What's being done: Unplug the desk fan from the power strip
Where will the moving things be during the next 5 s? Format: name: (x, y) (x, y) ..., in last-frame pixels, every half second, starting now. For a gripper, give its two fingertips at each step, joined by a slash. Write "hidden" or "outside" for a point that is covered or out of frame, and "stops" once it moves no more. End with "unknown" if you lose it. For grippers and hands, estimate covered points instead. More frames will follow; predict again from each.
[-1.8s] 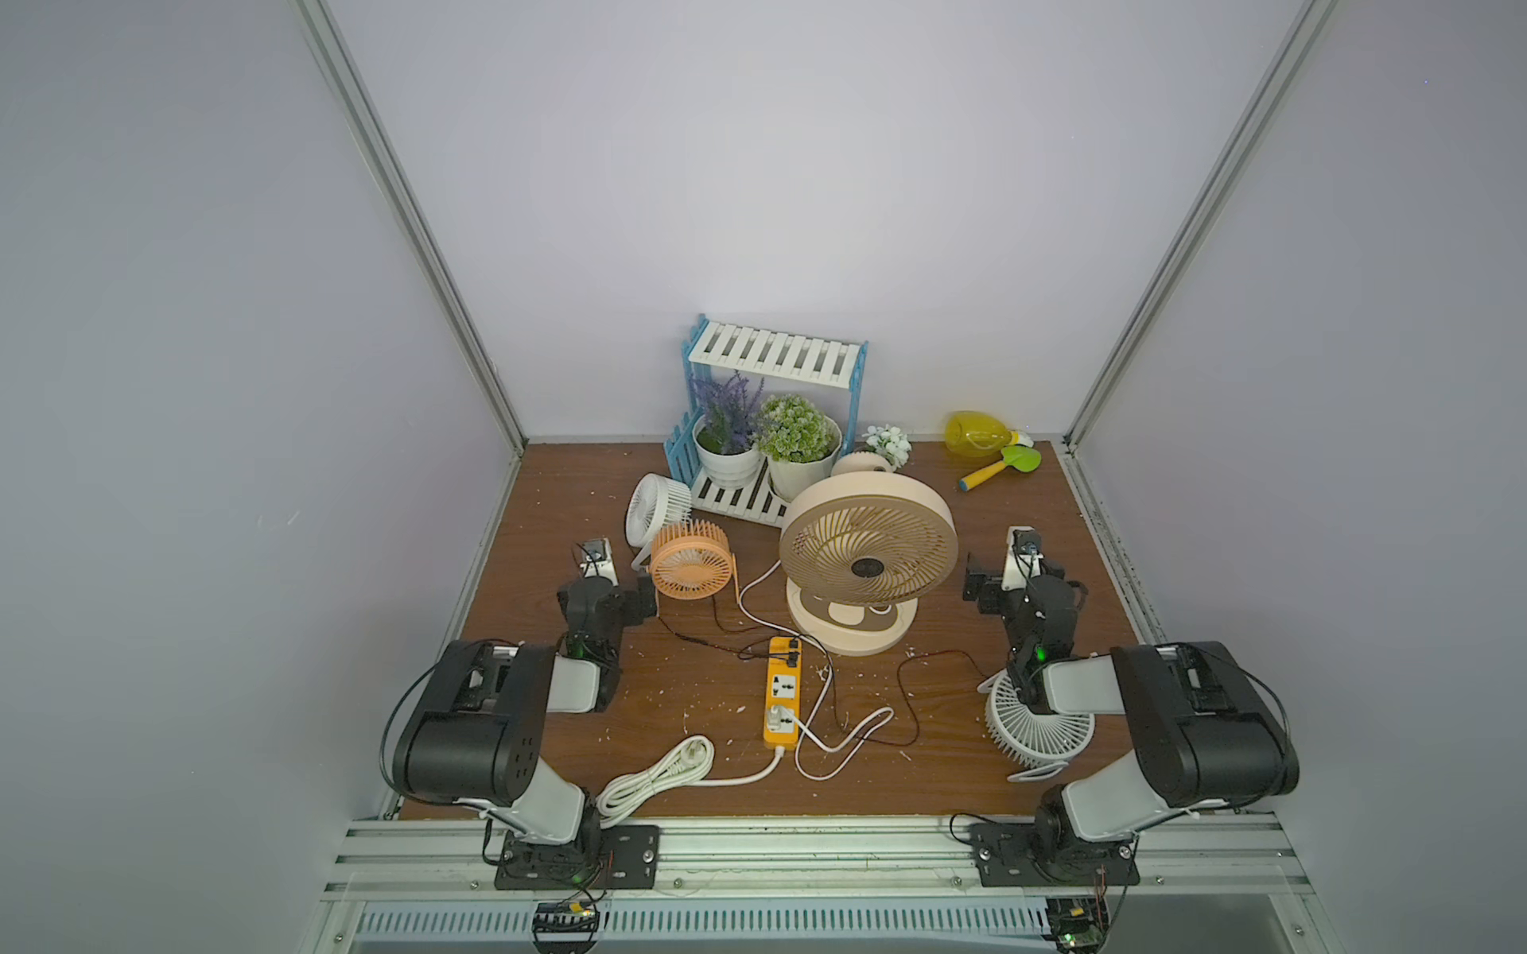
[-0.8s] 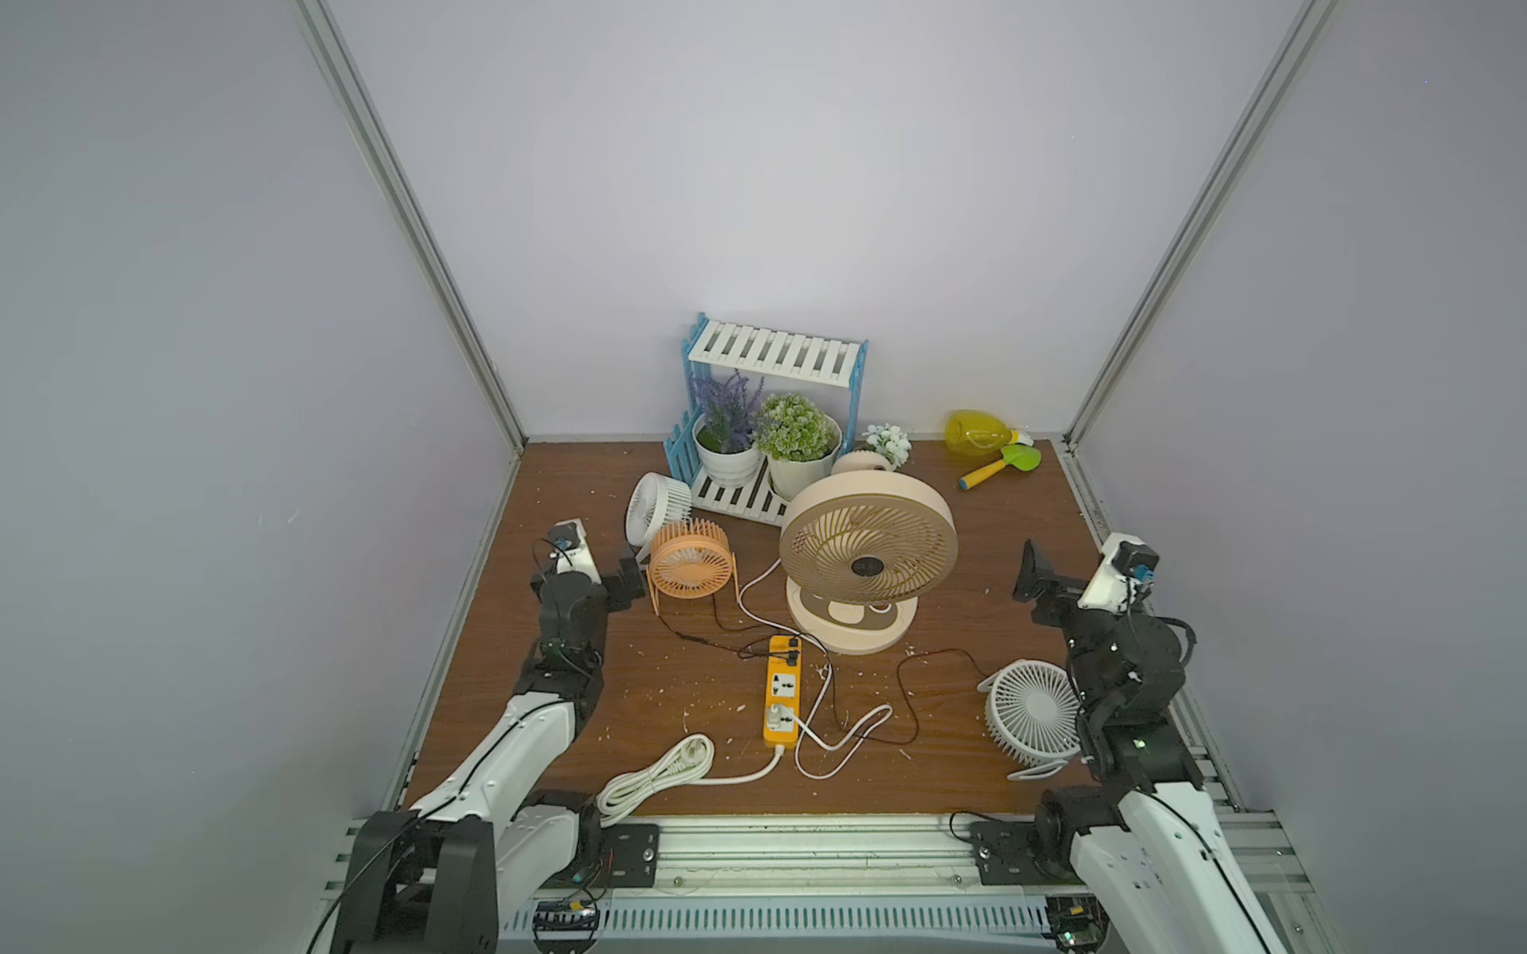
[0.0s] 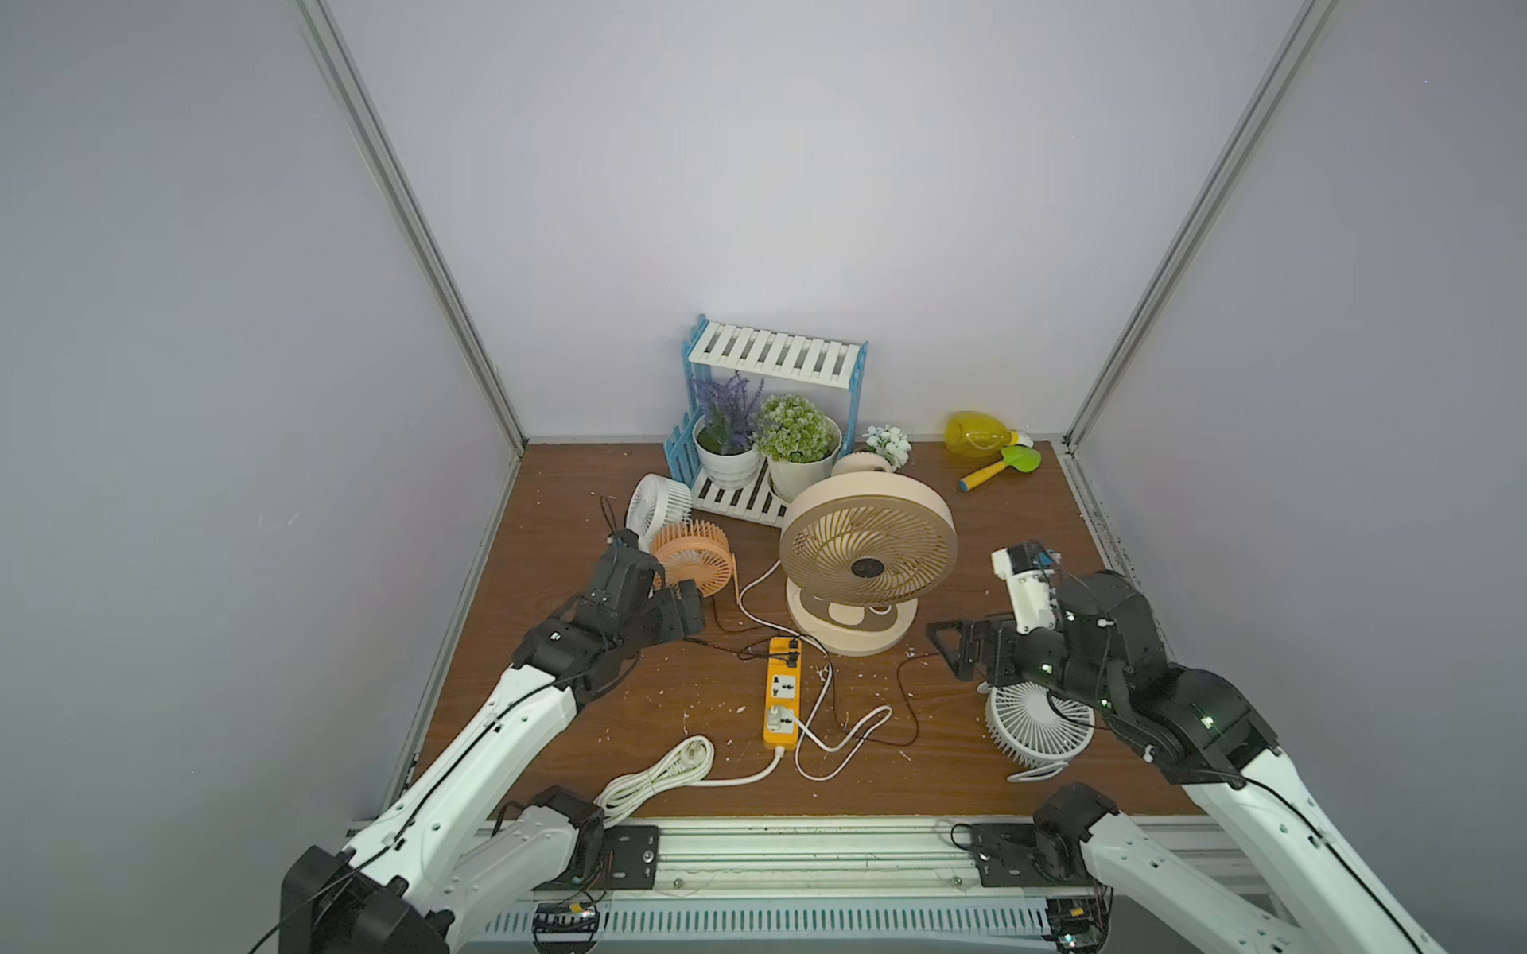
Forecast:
white plug: (787, 718) (787, 718) hidden hidden hidden hidden hidden hidden hidden hidden (911, 696)
left gripper: (694, 584)/(702, 625) (699, 636)/(708, 670) (725, 657)/(735, 684) (746, 663)/(752, 684) (756, 671)/(757, 690) stops
right gripper: (931, 627)/(957, 673) (817, 719)/(857, 761) (771, 724)/(798, 765) (759, 706)/(777, 743) (755, 710)/(774, 745) (759, 716)/(778, 748) (761, 718)/(780, 747) (758, 716)/(779, 745) (756, 713)/(779, 738) (768, 711)/(790, 732) (841, 701)/(867, 708)

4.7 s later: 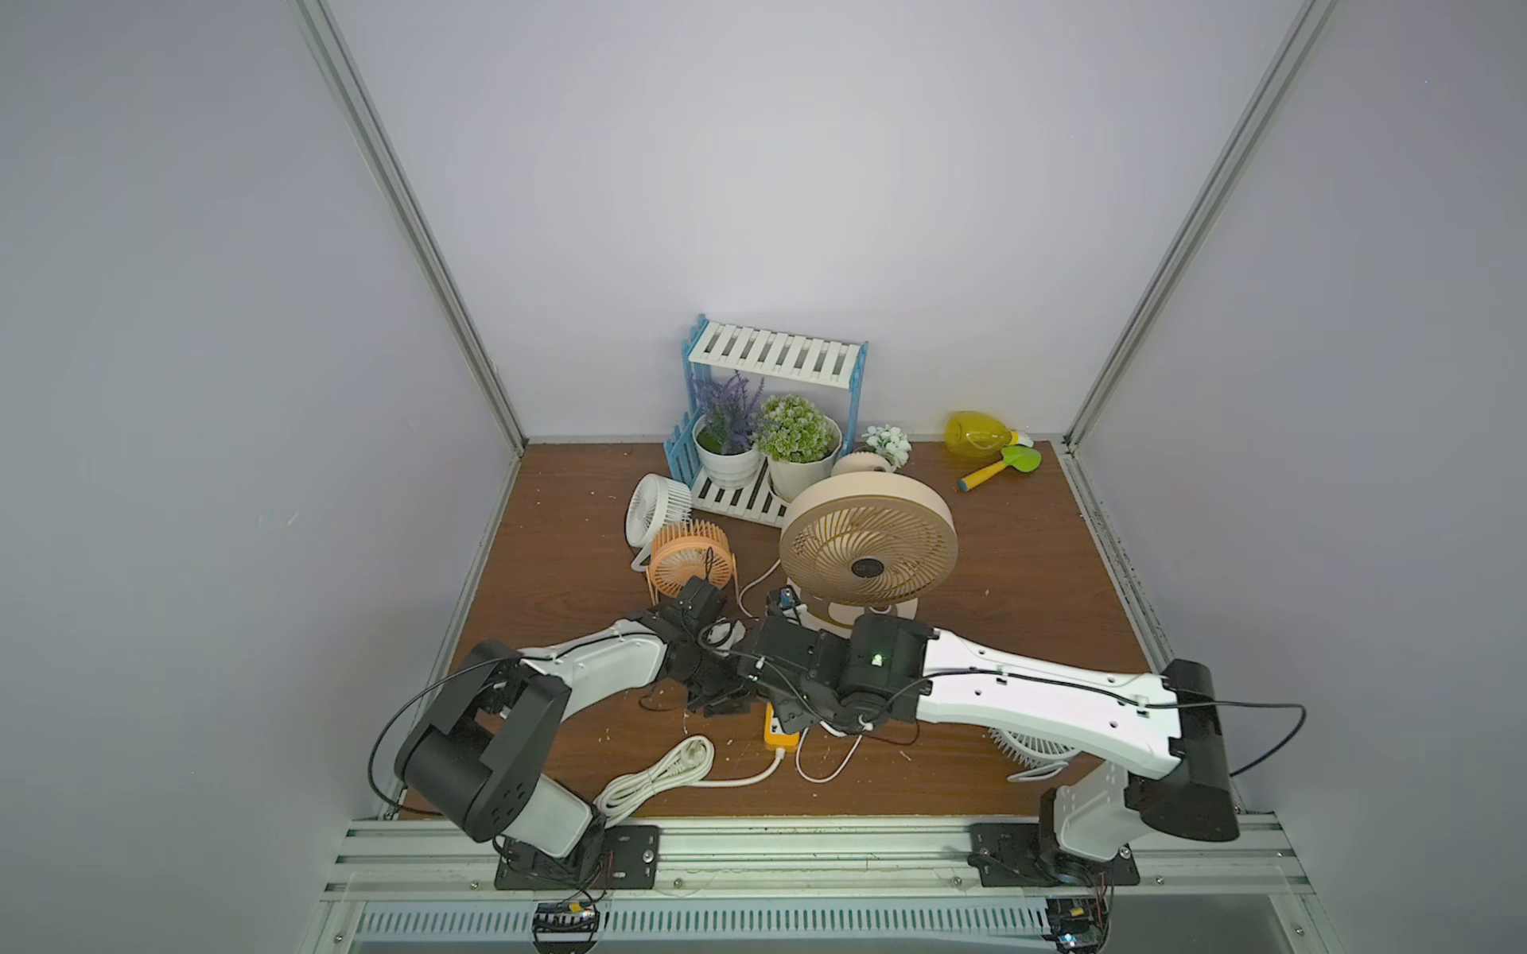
large beige desk fan: (868, 553) (868, 553) (868, 553) (868, 553) (868, 553) (871, 553) (873, 553) (874, 553) (879, 553) (890, 548) (911, 545)
white plug: hidden (911, 696) (903, 685) (892, 685) (873, 668) (848, 669) (832, 670) stops
left gripper: (763, 684)/(759, 704) (761, 673)/(756, 696) (727, 640)/(728, 671) (736, 588)/(733, 629) (742, 599)/(737, 639) (746, 599)/(742, 636) (768, 584)/(757, 619) (811, 552)/(787, 584) (826, 540)/(798, 569) (836, 532)/(804, 563) (858, 534)/(825, 567)
right gripper: (775, 711)/(797, 730) (885, 694)/(914, 694) (877, 682)/(906, 682) (867, 681)/(897, 683) (854, 656)/(878, 675) (853, 647)/(875, 670) (869, 651)/(888, 681) (906, 671)/(920, 707) (895, 660)/(911, 695) (865, 654)/(874, 687) (841, 657)/(847, 689)

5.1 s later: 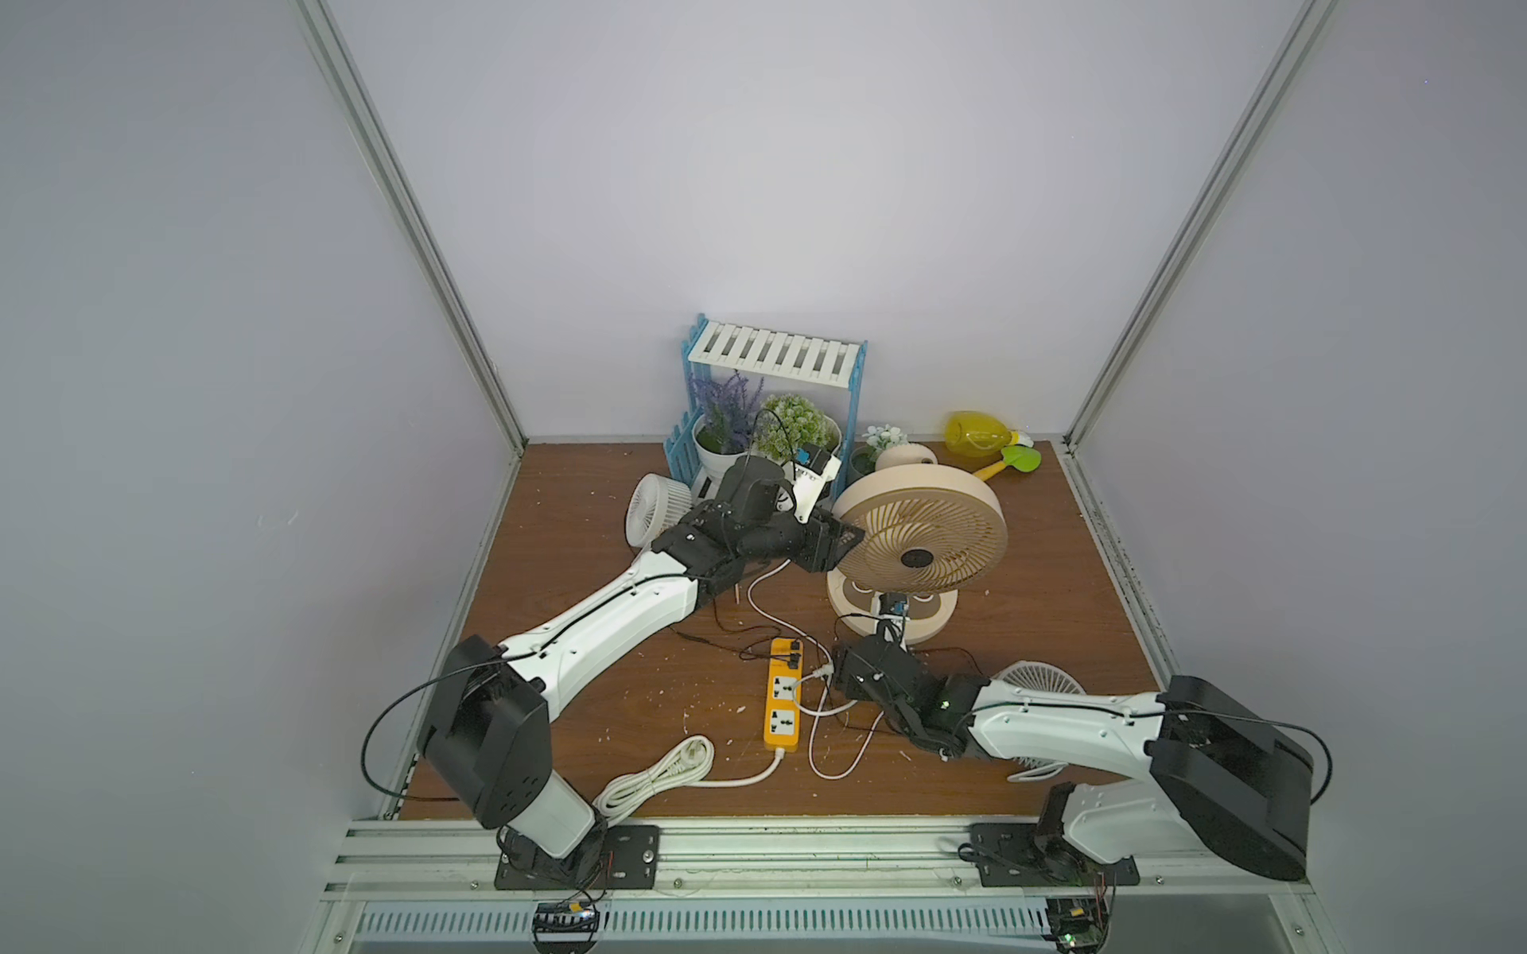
large beige desk fan: (916, 544) (925, 544) (925, 536) (924, 523) (933, 494) stops
white plug: (830, 670) (830, 670) (830, 670) (830, 670) (833, 668) (833, 668) (833, 668) hidden hidden (880, 599) (878, 513)
left gripper: (864, 534)/(830, 568) (872, 548)/(840, 580) (841, 562)/(811, 601) (784, 577)/(757, 630) (711, 614)/(711, 664) (710, 639)/(713, 680) stops
right gripper: (835, 658)/(840, 689) (837, 647)/(842, 678) (839, 628)/(848, 658) (846, 603)/(858, 632) (870, 568)/(878, 601) (867, 585)/(871, 616) (832, 660)/(852, 691) (826, 693)/(850, 722) (847, 679)/(871, 709) (880, 599)/(898, 635) (890, 504)/(898, 552)

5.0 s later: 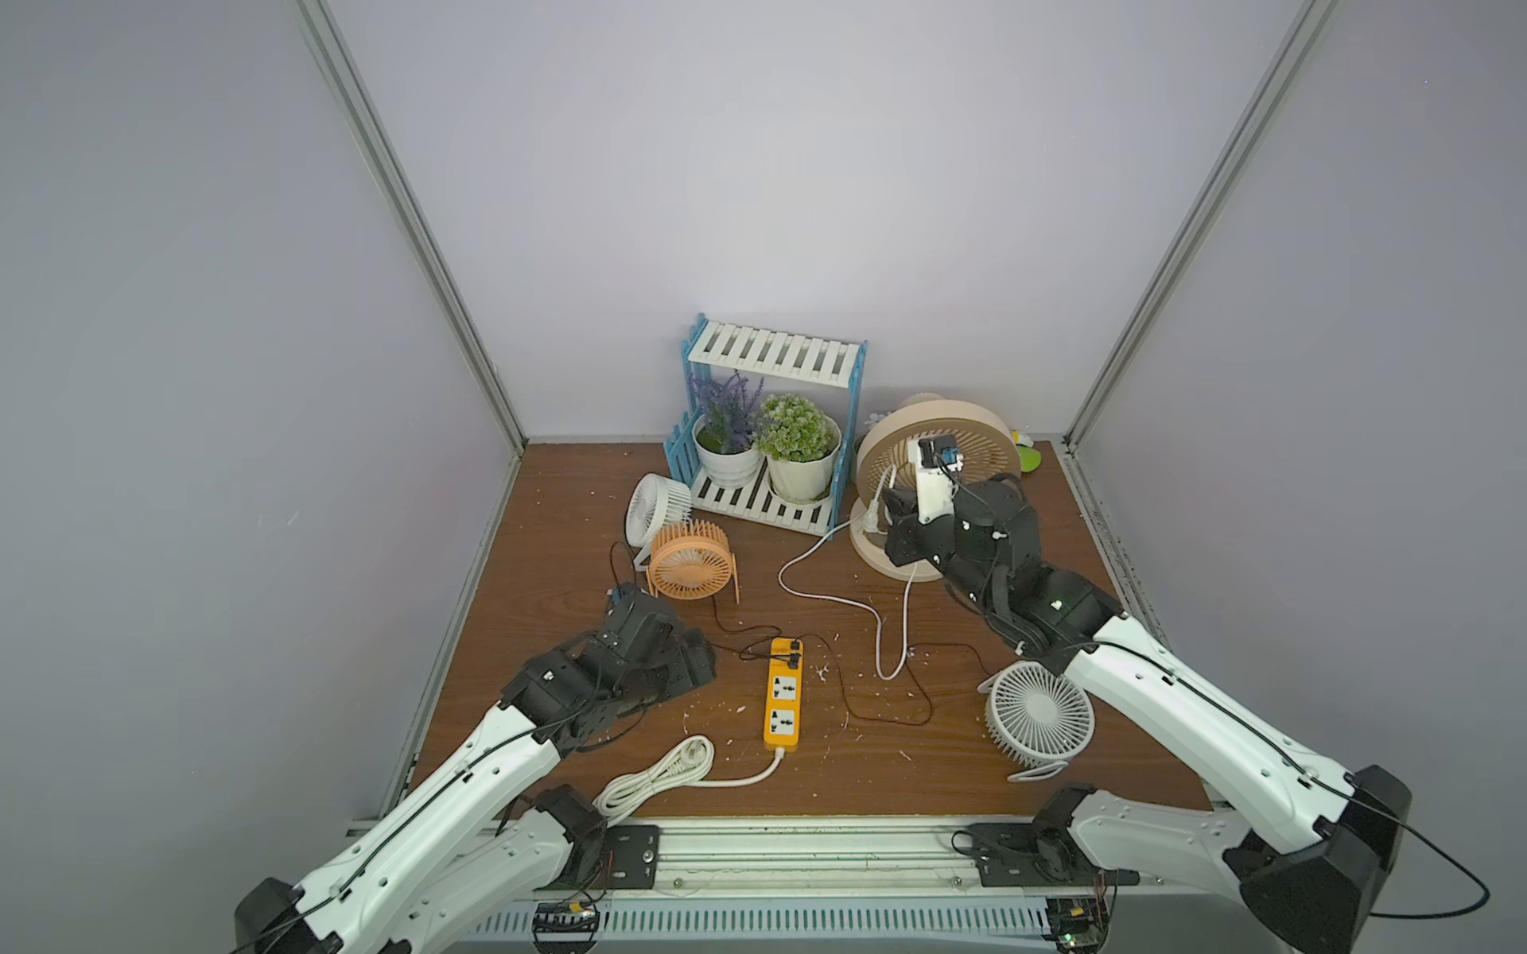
white plug: (873, 515) (928, 489) hidden (1063, 537) (1037, 513) (1013, 526) stops
left gripper: (709, 642)/(713, 677) (711, 642)/(716, 678) (712, 644)/(717, 680) (709, 644)/(713, 680) (713, 643)/(718, 679) (727, 639)/(732, 675) (734, 639)/(739, 673) (739, 648)/(746, 673) (738, 661)/(737, 682) (741, 667)/(739, 686) (753, 679)/(753, 696)
right gripper: (885, 506)/(895, 553) (955, 502)/(949, 550) (1032, 542)/(1022, 570) (1063, 479)/(1051, 498) (1045, 469)/(1033, 495) (1023, 510)/(1011, 541) (986, 544)/(987, 584) (860, 646)/(894, 683) (805, 673)/(842, 705) (793, 670)/(827, 701) (792, 666)/(824, 697)

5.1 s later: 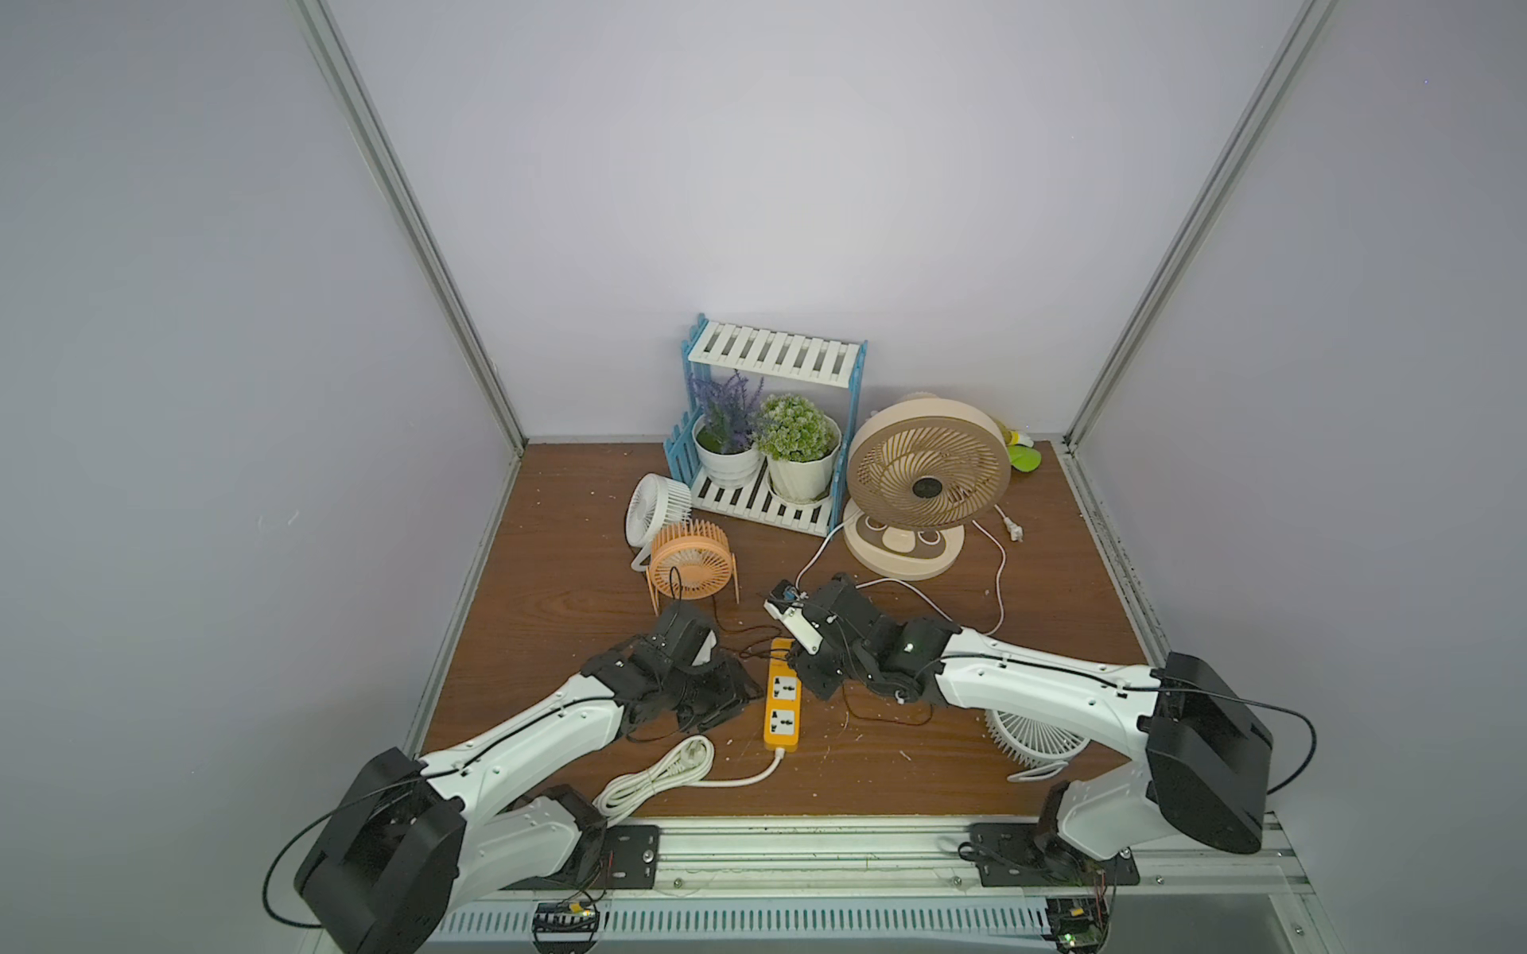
left gripper: (756, 682)/(756, 699) (769, 690)/(763, 705) (772, 697)/(761, 712) (773, 699)/(761, 713) (772, 697)/(761, 712) (748, 681)/(741, 698) (693, 643)/(692, 666) (653, 611)/(659, 637) (656, 572)/(664, 597) (667, 534)/(678, 559) (672, 522)/(686, 544)
right gripper: (792, 665)/(823, 696) (792, 665)/(823, 694) (792, 663)/(821, 694) (792, 659)/(821, 689) (790, 654)/(818, 682) (785, 630)/(812, 659) (778, 579)/(801, 612) (773, 551)/(794, 585) (761, 554)/(782, 587) (762, 562)/(783, 595) (772, 566)/(791, 598)

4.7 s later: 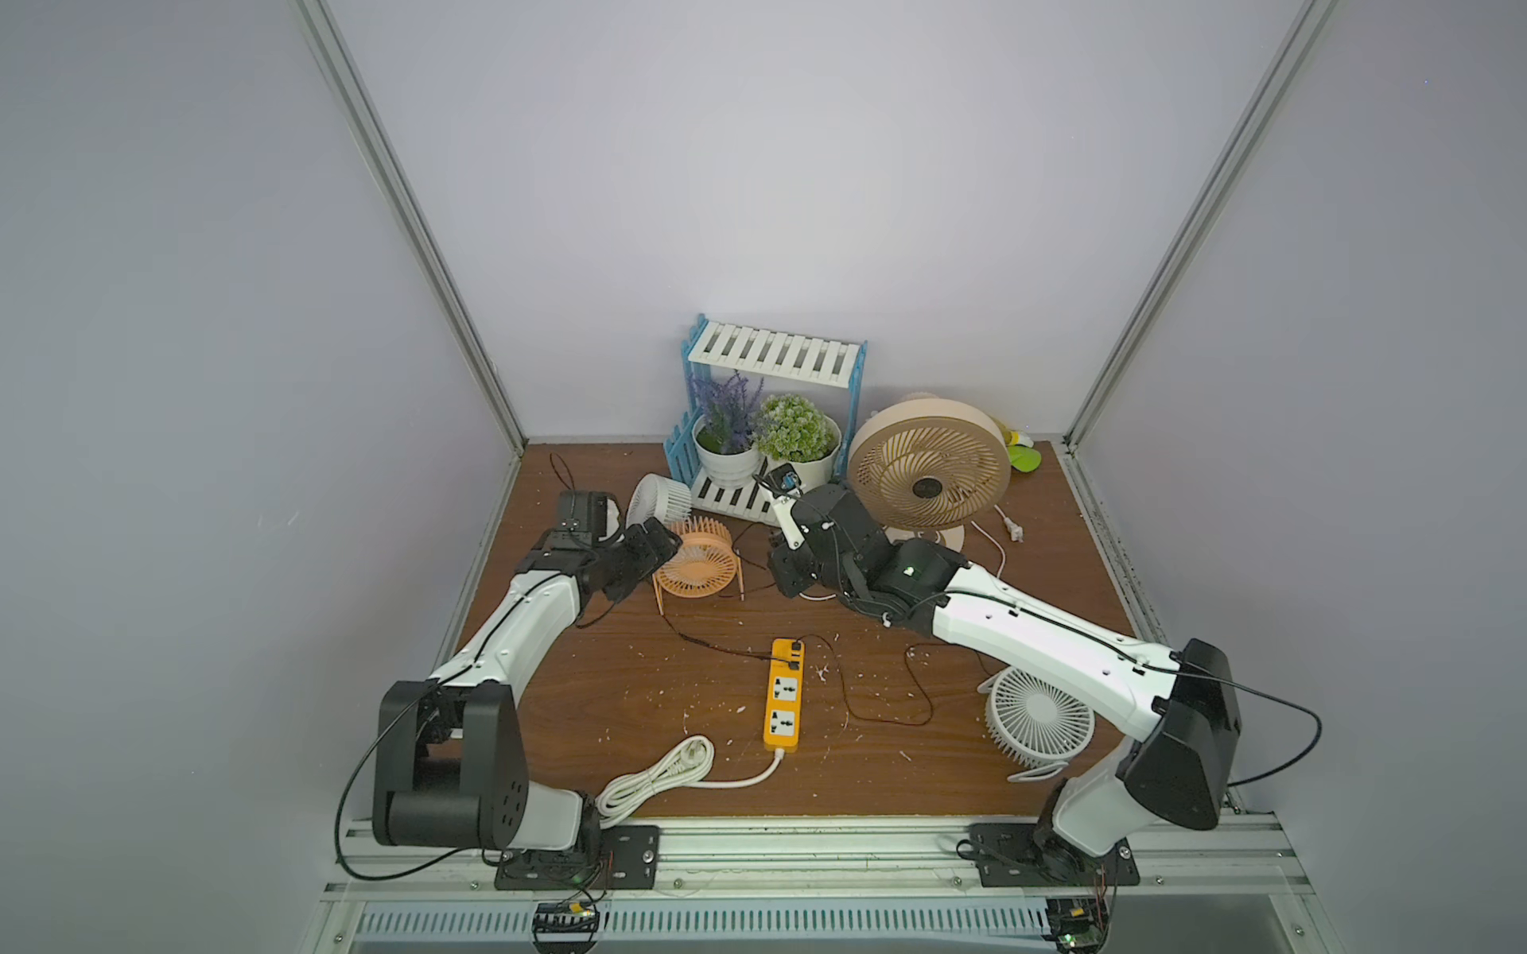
small orange fan: (697, 560) (706, 553) (727, 547) stops
left gripper: (668, 525)/(680, 549) (675, 520)/(690, 541) (700, 517)/(714, 537) (702, 499)/(716, 520) (671, 501)/(682, 525) (657, 568)/(670, 594) (662, 586)/(675, 612) (700, 609)/(710, 639) (738, 653)/(743, 682) (755, 674)/(759, 696) (771, 683)/(767, 701)
right gripper: (771, 563)/(790, 596) (773, 568)/(792, 599) (776, 560)/(794, 589) (770, 566)/(784, 592) (752, 565)/(761, 591) (745, 557)/(756, 584) (751, 564)/(770, 593) (785, 605)/(810, 636) (817, 656)/(847, 687) (798, 665)/(832, 695) (782, 665)/(817, 694)

